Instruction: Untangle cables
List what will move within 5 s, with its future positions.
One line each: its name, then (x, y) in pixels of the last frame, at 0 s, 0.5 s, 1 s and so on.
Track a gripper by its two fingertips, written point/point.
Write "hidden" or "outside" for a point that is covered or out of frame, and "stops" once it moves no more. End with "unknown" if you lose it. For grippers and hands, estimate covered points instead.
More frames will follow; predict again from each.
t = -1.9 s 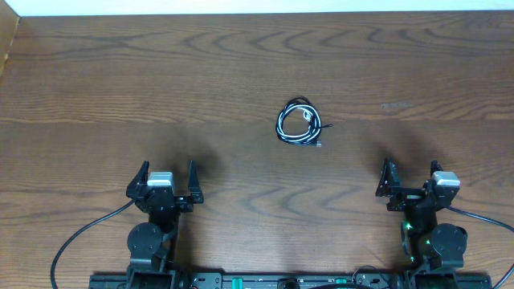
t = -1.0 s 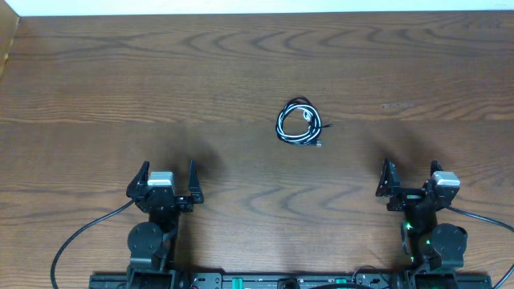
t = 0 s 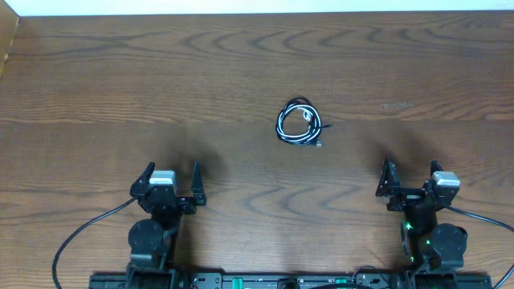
robot's left gripper: (156, 164)/(197, 166) (157, 145)/(199, 147) (179, 128)/(219, 131) (196, 116)/(231, 118) (217, 105)/(249, 108) (253, 98)/(283, 102) (272, 100)/(302, 104) (279, 92)/(305, 95) (279, 92)/(304, 95) (269, 87)/(296, 88) (261, 72)/(292, 75)

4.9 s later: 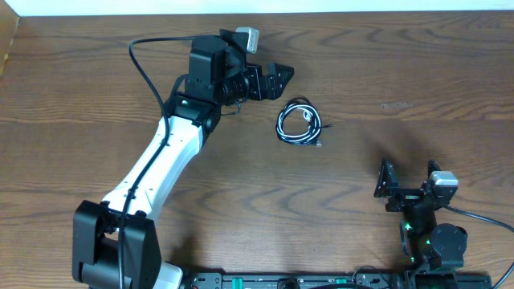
black cable: (300, 122) (300, 122) (300, 122) (300, 122) (303, 120) (310, 112) (319, 112) (308, 121) (287, 115) (293, 115) (297, 119)
white cable: (300, 124) (300, 124) (300, 124) (300, 124) (302, 121) (309, 112) (318, 112) (304, 124) (283, 124) (292, 121) (296, 124)
robot's left gripper: (262, 67)/(293, 71) (258, 83)/(289, 84) (253, 85)/(284, 91) (269, 96)/(295, 103) (283, 104)/(302, 110) (288, 105)/(289, 105) (305, 103)/(306, 103) (318, 109)/(319, 110) (306, 99)/(307, 99) (296, 91)/(297, 91) (299, 81)/(300, 80)
robot's right gripper: (384, 160)/(426, 162) (371, 164)/(411, 158) (369, 117)/(408, 110) (352, 112)/(376, 107) (351, 115)/(375, 110) (352, 113)/(373, 110) (331, 104)/(343, 101) (356, 130)/(363, 134) (341, 117)/(355, 120) (313, 119)/(321, 114) (296, 135)/(299, 128)

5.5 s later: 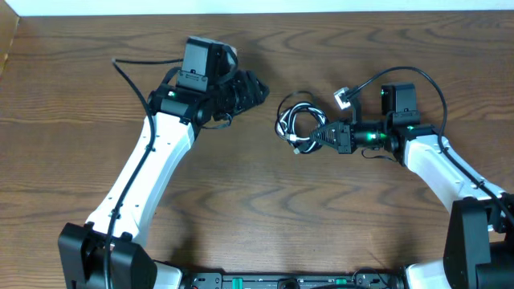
black cable: (300, 124) (296, 128) (305, 123) (313, 117) (315, 129) (316, 135) (319, 126) (320, 127) (310, 138) (302, 149) (286, 141)
white cable: (300, 126) (295, 130) (304, 121) (312, 112) (314, 125) (313, 134) (318, 125) (321, 125) (313, 136) (308, 146) (293, 138)
robot's left gripper: (249, 98)/(269, 90) (273, 111)/(293, 115) (288, 110)/(305, 113) (312, 110)/(324, 111) (305, 119)/(306, 119) (305, 126)/(306, 126) (310, 117)/(311, 117) (304, 123)/(305, 123) (263, 126)/(286, 129) (294, 137)/(313, 139) (291, 135)/(293, 136)
robot's right gripper: (312, 135)/(312, 135) (306, 138)/(306, 138) (304, 138)/(304, 138) (307, 130)/(307, 130) (351, 129)/(351, 129) (356, 119)/(378, 126) (325, 122)/(336, 124) (344, 127)/(348, 129) (337, 135)/(337, 135) (324, 135)/(324, 135) (321, 126)/(321, 126)

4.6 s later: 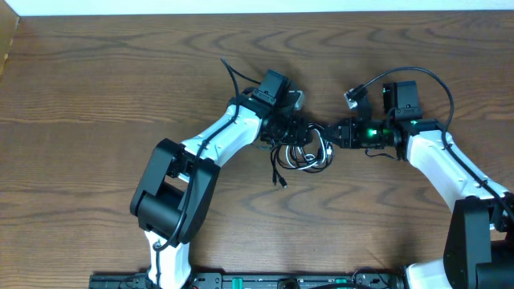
black cable: (301, 152) (283, 138) (277, 130) (280, 129) (289, 119) (295, 130) (299, 144) (324, 137) (328, 133) (317, 140) (310, 131)
white cable: (308, 149) (290, 135) (276, 125) (274, 122) (281, 118) (288, 131) (292, 134) (317, 121) (328, 117) (317, 124) (308, 112)
robot's left gripper: (295, 138)/(312, 140) (283, 133)/(284, 134) (299, 101)/(300, 101) (287, 88)/(288, 88) (286, 67)/(286, 66) (288, 83)/(289, 83) (228, 117)/(253, 111) (307, 126)/(326, 134) (338, 126)/(355, 139) (336, 134)/(337, 135) (312, 93)/(313, 93)
robot's right gripper: (322, 134)/(322, 134) (332, 132)/(332, 132) (315, 120)/(327, 119) (306, 103)/(317, 109) (302, 91)/(310, 93) (282, 108)/(284, 111) (310, 128)/(310, 128) (332, 112)/(332, 112) (334, 102)/(334, 102) (355, 111)/(366, 116) (311, 92)/(316, 93)

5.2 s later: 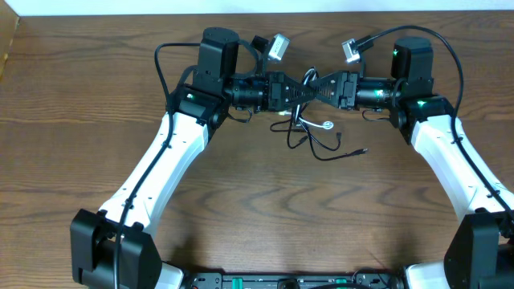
black cable: (308, 124) (310, 116) (320, 112) (329, 108) (324, 120) stops
white cable: (305, 103) (302, 99) (319, 104) (336, 110) (329, 115) stops
robot's left gripper: (314, 94)/(314, 94) (313, 92)/(314, 92) (281, 80)/(282, 80) (263, 74)/(264, 74) (263, 119)/(285, 118) (306, 122)/(324, 126) (312, 127)/(313, 127) (313, 128)/(314, 128) (312, 126)/(313, 126) (309, 124)/(314, 125) (303, 123)/(320, 127)
robot's right gripper: (304, 88)/(309, 91) (299, 92)/(299, 92) (424, 112)/(424, 112) (422, 104)/(422, 104) (381, 100)/(409, 113) (367, 93)/(398, 102) (347, 99)/(379, 103) (353, 97)/(389, 102) (362, 97)/(399, 105) (365, 99)/(401, 110) (365, 100)/(401, 111)

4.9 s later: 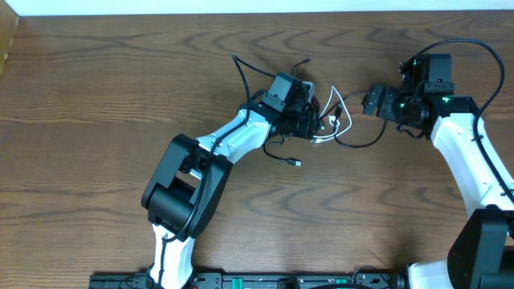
robot's left gripper: (304, 123)/(320, 127) (302, 122)/(321, 127) (302, 122)/(322, 127) (300, 122)/(326, 128) (301, 123)/(328, 129) (301, 122)/(328, 129) (301, 122)/(328, 129) (301, 122)/(328, 129) (301, 112)/(329, 119) stops

